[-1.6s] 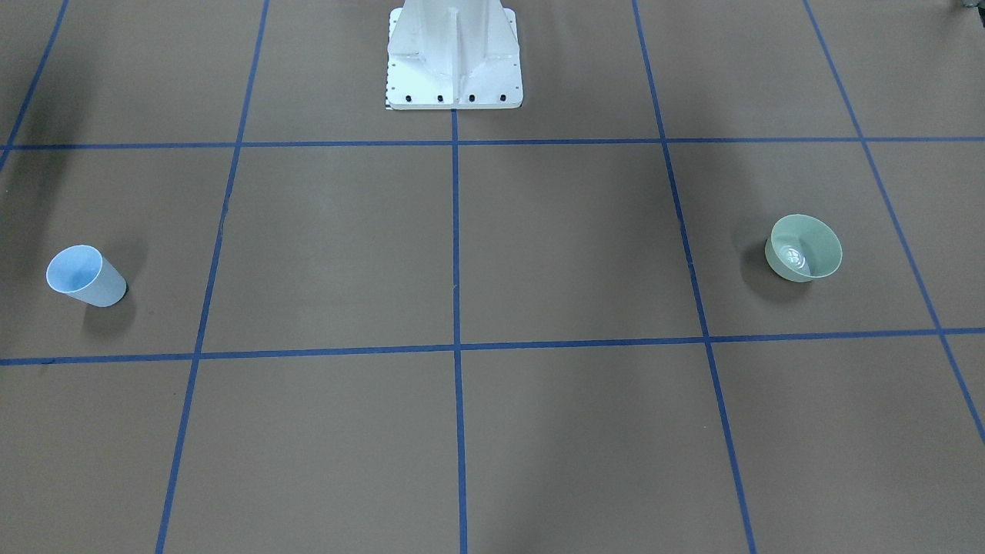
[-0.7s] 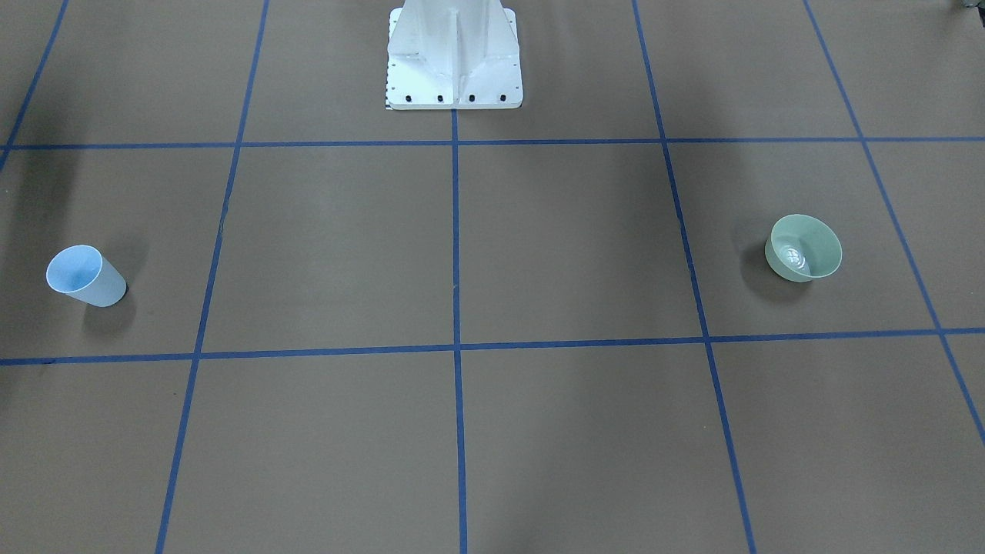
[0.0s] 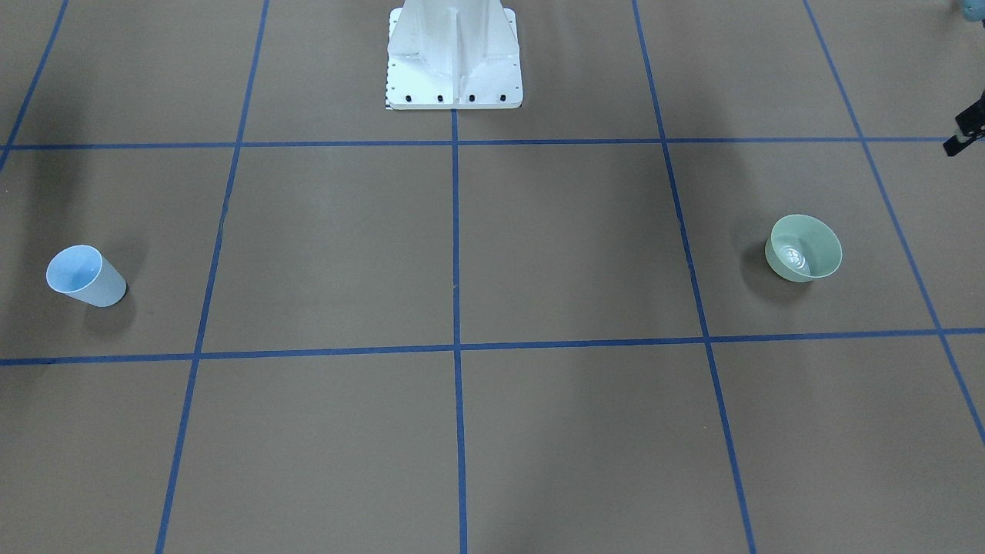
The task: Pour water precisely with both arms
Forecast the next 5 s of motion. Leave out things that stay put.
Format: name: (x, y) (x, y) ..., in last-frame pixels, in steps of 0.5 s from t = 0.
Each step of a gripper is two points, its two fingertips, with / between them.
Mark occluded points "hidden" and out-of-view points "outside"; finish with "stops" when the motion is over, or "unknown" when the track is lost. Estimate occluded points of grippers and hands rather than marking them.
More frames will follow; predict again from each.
pale green bowl: (803, 248) (803, 248) (803, 248) (801, 252) (799, 255) (730, 260) (634, 267) (477, 275) (458, 276) stops
robot's left gripper: outside/(944, 152) (939, 208)/(886, 207) (891, 245)/(842, 245) (866, 257)/(821, 255) (836, 260)/(827, 260) (748, 266)/(747, 265) (576, 270)/(575, 270) (496, 276)/(495, 276) (491, 273)/(489, 273) (492, 273)/(491, 273) (507, 275)/(480, 275)

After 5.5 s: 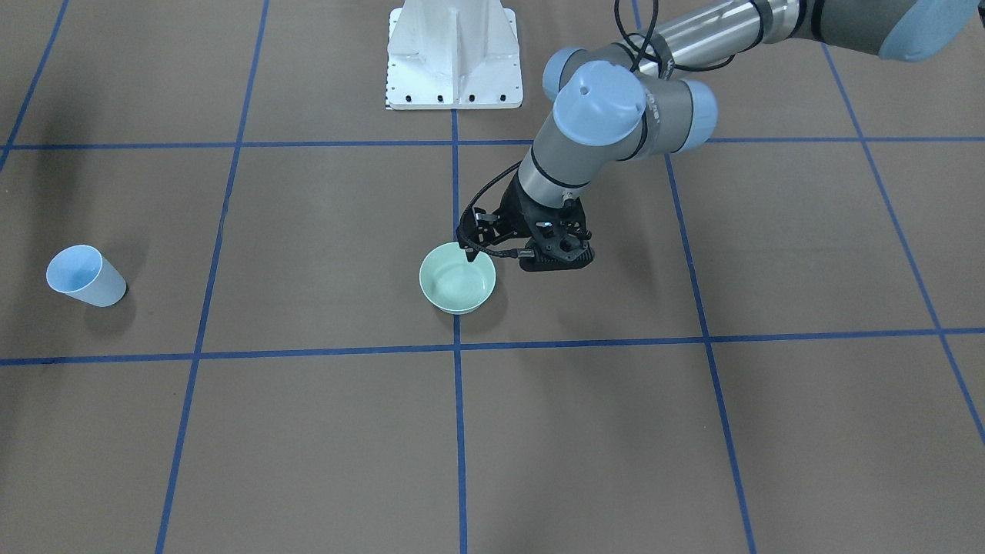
robot's left gripper: (530, 253)/(475, 255) (616, 234)/(560, 232) (683, 243)/(627, 239) (740, 252)/(683, 247) stops
robot's right gripper: outside (3, 205)/outside (58, 208)/outside (40, 214)/outside (73, 223)/(16, 255) (85, 230)/(29, 262) (94, 243)/(37, 275) (109, 251)/(53, 284) (113, 260)/(57, 292) (115, 265)/(62, 296) (119, 272)/(77, 298)

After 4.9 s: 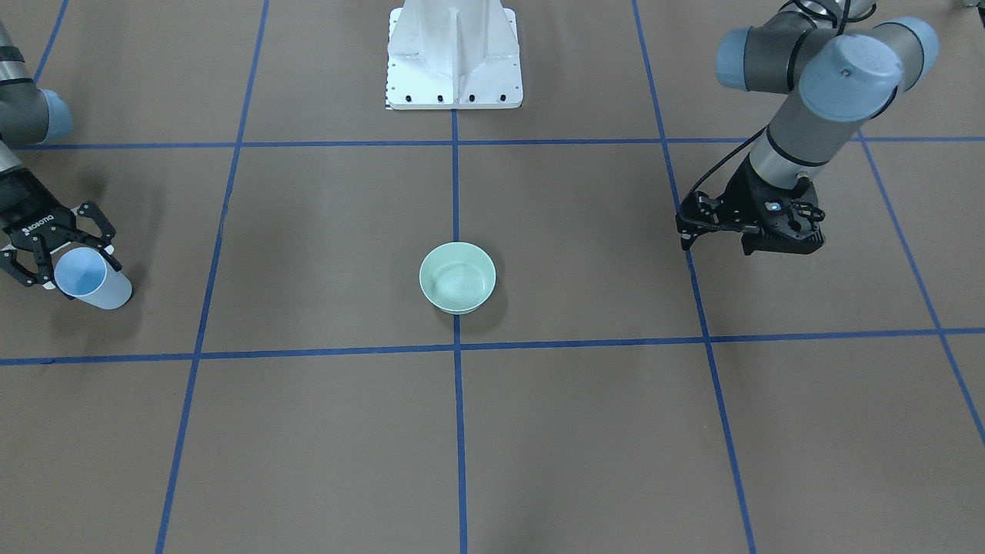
light blue cup: (94, 279) (136, 273) (182, 266) (256, 248) (331, 229) (387, 223) (403, 237) (402, 246) (402, 254) stops
robot's left gripper: (745, 251)/(688, 246) (749, 252)/(692, 247) (777, 261)/(719, 256) (841, 268)/(779, 261) (850, 268)/(788, 260) stops
robot's right gripper: (117, 271)/(73, 297) (150, 275)/(105, 299) (213, 263)/(163, 285) (332, 224)/(288, 241) (386, 211)/(350, 223) (407, 222)/(377, 232) (421, 237)/(396, 247) (418, 250)/(398, 259) (412, 253)/(398, 260) (407, 247)/(396, 253) (404, 252)/(395, 257)

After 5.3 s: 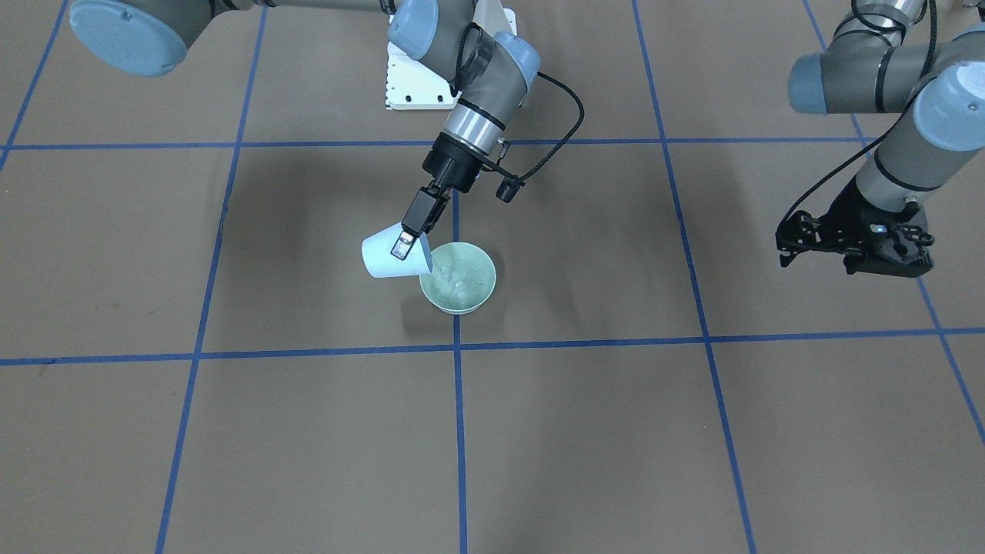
light blue cup: (397, 252) (389, 241) (369, 233) (208, 264) (110, 257) (52, 252) (70, 249) stops
robot's right gripper: (405, 252)/(397, 257) (419, 244)/(397, 245) (370, 246)/(329, 249) (242, 272)/(191, 277) (106, 254)/(57, 263) (67, 257)/(20, 266) (103, 256)/(58, 267) (101, 246)/(57, 257) (102, 246)/(59, 256) (102, 246)/(56, 256) (107, 238)/(47, 252)

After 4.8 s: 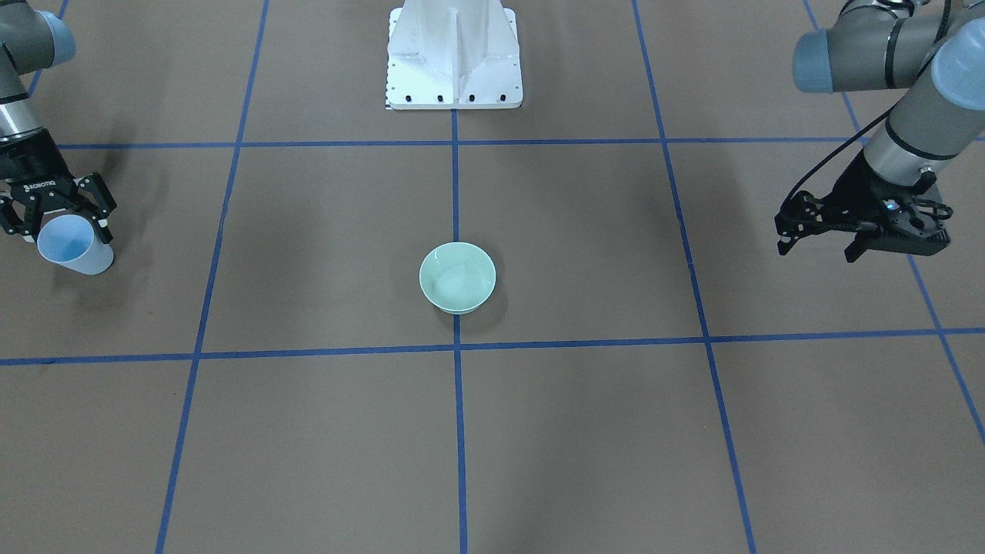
pale green bowl: (457, 277) (457, 277) (457, 277) (457, 277) (457, 277) (459, 278) (460, 278) (469, 281) (550, 275) (728, 256) (771, 250)
robot's left gripper: (848, 257)/(785, 249) (830, 255)/(769, 251) (737, 251)/(680, 249) (606, 253)/(552, 254) (537, 267)/(485, 268) (528, 275)/(485, 277) (515, 277)/(489, 278) (496, 277)/(495, 277) (601, 276)/(600, 276) (783, 254)/(782, 254) (842, 247)/(841, 247)
robot's right gripper: (107, 241)/(48, 253) (99, 231)/(39, 245) (72, 229)/(10, 243) (9, 228)/outside outside outside outside outside outside outside outside

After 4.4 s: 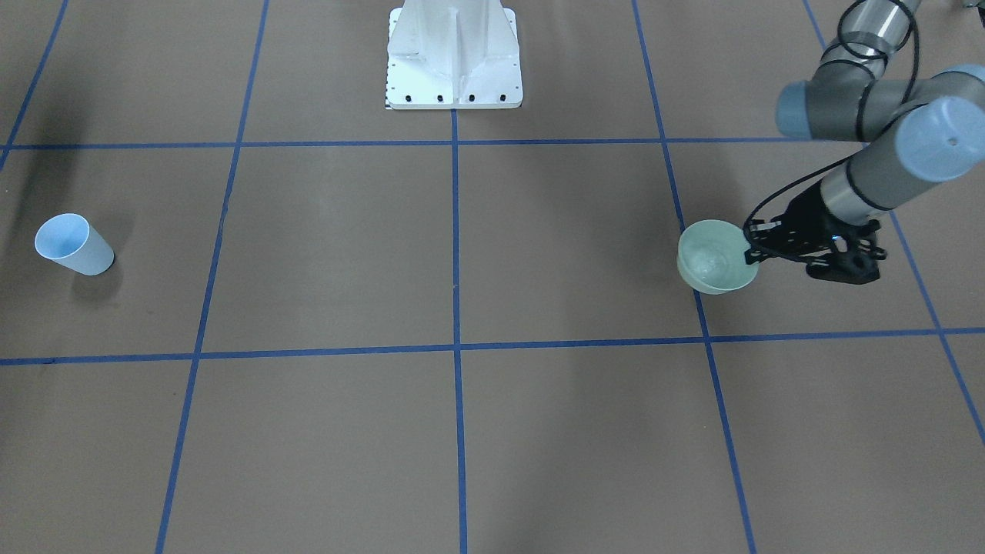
pale green bowl: (717, 257) (761, 251) (804, 246) (813, 246) stops
robot's left gripper: (747, 261)/(746, 261) (837, 246)/(836, 246) (845, 248)/(844, 248) (847, 247)/(846, 246) (866, 249)/(833, 245) (958, 247)/(903, 238) outside outside outside outside outside

